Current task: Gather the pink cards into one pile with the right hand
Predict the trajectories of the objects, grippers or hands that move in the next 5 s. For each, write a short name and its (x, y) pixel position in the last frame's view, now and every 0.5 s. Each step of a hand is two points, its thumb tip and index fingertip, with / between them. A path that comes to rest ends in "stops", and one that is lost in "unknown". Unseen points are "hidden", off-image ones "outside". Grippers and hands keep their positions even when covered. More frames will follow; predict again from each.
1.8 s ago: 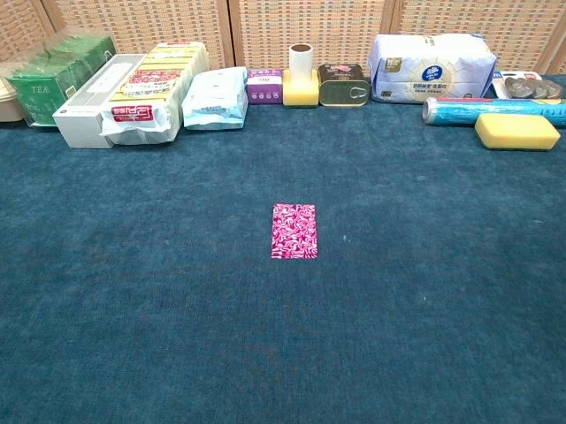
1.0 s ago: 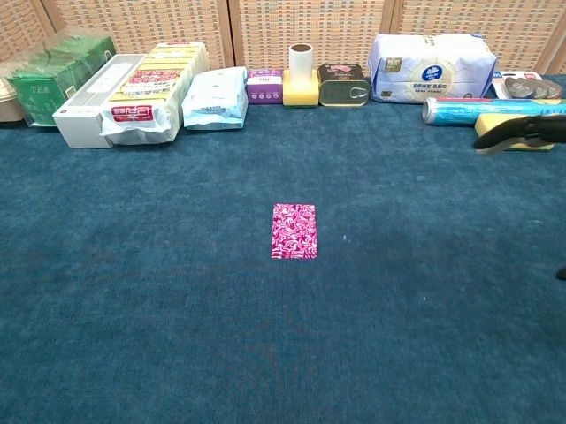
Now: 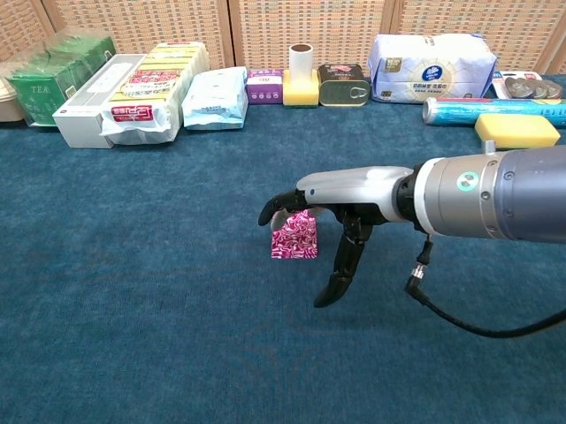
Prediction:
pink patterned card: (294, 230) (296, 230) (318, 211) (368, 182) (395, 172) (399, 170) hidden (399, 170) hidden (399, 170) (399, 170)
pink patterned card: (294, 231) (295, 231) (310, 216) (311, 215) (311, 215) (311, 215) (311, 215) (314, 215) (340, 212) (374, 216) (374, 216)
right robot hand: (317, 305)/(261, 223) (332, 306)/(279, 231) (349, 284)/(302, 215) (388, 241)/(354, 182) (404, 205)/(374, 150) (356, 242)/(314, 177) (323, 267)/(284, 202) (340, 260)/(306, 199) (372, 257)/(335, 196) (453, 266)/(408, 204) (470, 264)/(416, 198)

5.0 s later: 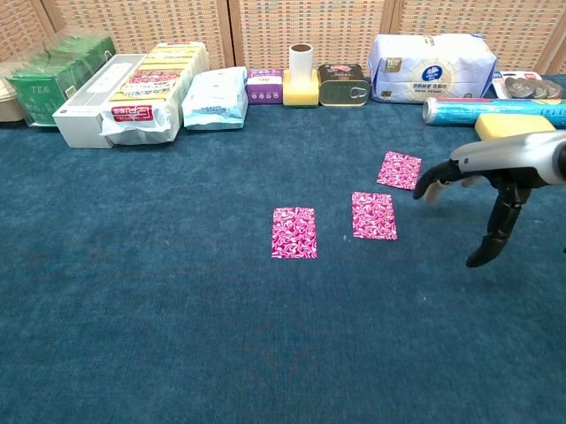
pink patterned card: (374, 216) (374, 216) (374, 216) (375, 216) (389, 216) (421, 218) (437, 218) stops
right robot hand: (470, 264)/(416, 198) (422, 259)/(371, 198) (391, 254)/(344, 194) (390, 253)/(345, 189) (407, 254)/(363, 192) (461, 258)/(413, 194) (482, 244)/(435, 182) (480, 231)/(444, 175) (466, 237)/(442, 185) (451, 241)/(432, 193) (452, 241)/(435, 196)

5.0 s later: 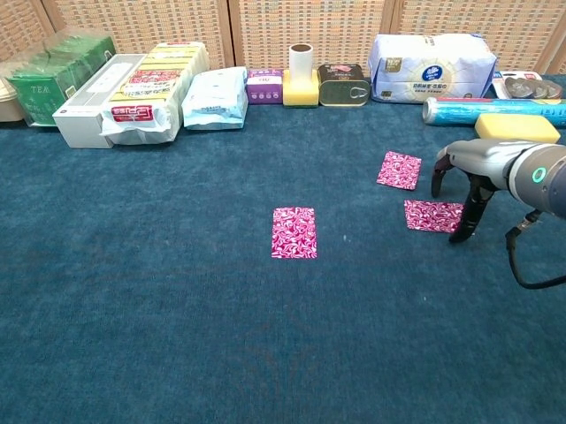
pink patterned card: (439, 217) (439, 217) (439, 218) (438, 218) (434, 214) (413, 202) (419, 192) (423, 168) (419, 160) (405, 156) (398, 152)
right robot hand: (452, 241)/(435, 196) (449, 240)/(434, 197) (446, 238)/(433, 199) (444, 236)/(432, 201) (441, 231)/(428, 197) (421, 221)/(406, 185) (425, 208)/(415, 176) (421, 182)/(426, 156) (409, 169)/(429, 150) (392, 162)/(419, 151) (384, 155)/(413, 148)

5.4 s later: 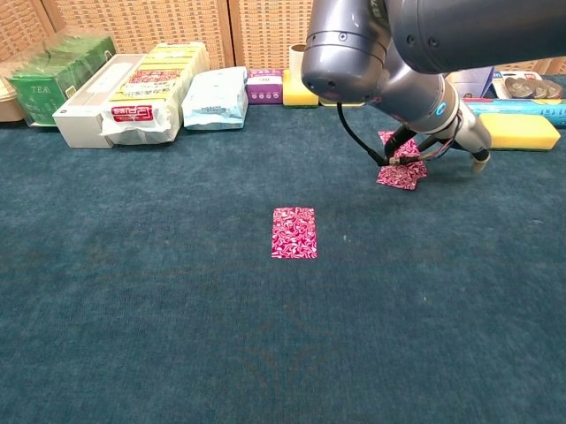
pink patterned card: (402, 155) (409, 160) (414, 162) (414, 162) (414, 162) (414, 162) (414, 162) hidden hidden hidden hidden
right robot hand: (388, 156)/(418, 150) (385, 161)/(421, 151) (378, 159)/(417, 145) (361, 144)/(400, 129) (350, 157)/(383, 128) (362, 208)/(335, 164) (332, 226)/(281, 185) (310, 235)/(251, 207) (314, 235)/(250, 214) (317, 237)/(251, 221) (315, 241)/(247, 224)

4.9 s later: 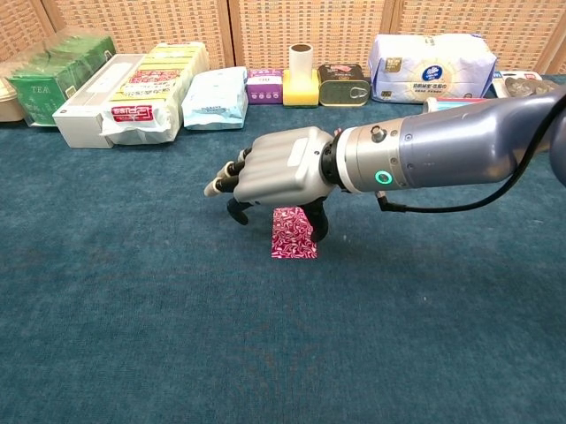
pink patterned card: (294, 233) (294, 233) (294, 233) (294, 233) (298, 234) (306, 232) (317, 212) (352, 166) (397, 140) (408, 146) (406, 156)
right robot hand: (314, 240)/(246, 223) (319, 243)/(250, 227) (324, 241)/(256, 225) (329, 242)/(261, 225) (330, 245)/(270, 231) (330, 247)/(286, 236) (337, 231)/(298, 216) (370, 186)/(332, 167) (411, 159)/(379, 139) (423, 162)/(393, 141) (423, 169)/(390, 147)

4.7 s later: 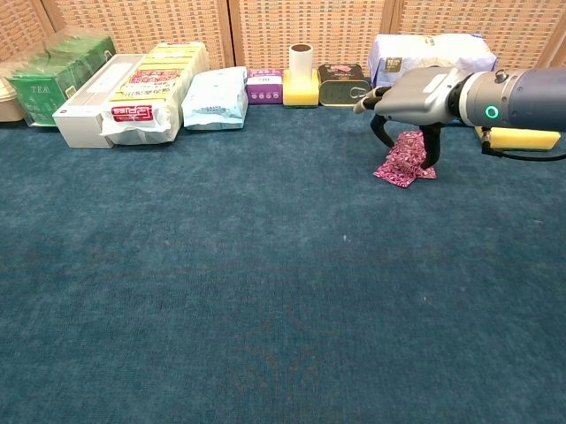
pink patterned card: (407, 152) (405, 159) (404, 165) stops
right robot hand: (423, 167)/(393, 146) (424, 170)/(388, 148) (427, 166)/(388, 142) (441, 152)/(403, 120) (444, 161)/(403, 122) (438, 170)/(396, 125) (431, 176)/(390, 129) (430, 170)/(390, 121) (434, 166)/(396, 116) (447, 179)/(406, 130) (430, 178)/(393, 129)

